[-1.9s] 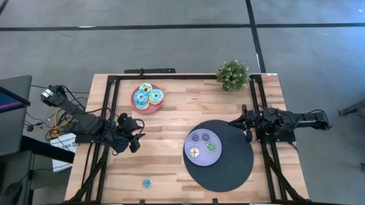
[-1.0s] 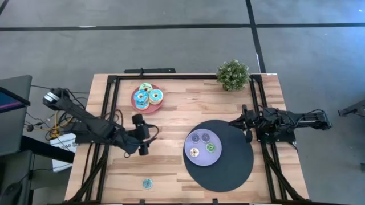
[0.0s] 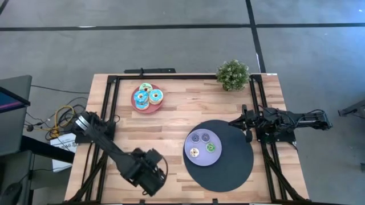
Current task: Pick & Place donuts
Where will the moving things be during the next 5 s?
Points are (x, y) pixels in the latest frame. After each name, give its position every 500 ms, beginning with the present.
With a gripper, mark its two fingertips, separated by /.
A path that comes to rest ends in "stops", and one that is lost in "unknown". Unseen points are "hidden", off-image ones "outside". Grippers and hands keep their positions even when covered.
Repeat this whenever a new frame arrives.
robot's left gripper: (150, 159)/(159, 168) (142, 176)/(152, 182) (143, 181)/(153, 186) (141, 180)/(151, 185) (143, 181)/(153, 186) (145, 182)/(151, 185) (150, 164)/(156, 167) (194, 143)/(197, 149) (202, 146)/(204, 152) (203, 147)/(206, 156) (208, 139)/(209, 149)

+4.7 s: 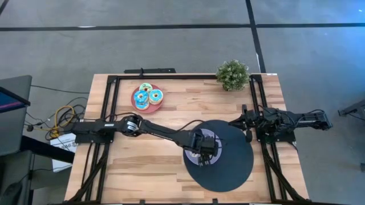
robot's left gripper: (204, 145)/(207, 155) (204, 135)/(205, 141) (193, 136)/(193, 136) (166, 122)/(166, 122) (155, 115)/(155, 115) (148, 112)/(148, 112) (143, 118)/(143, 118) (142, 125)/(142, 125) stops

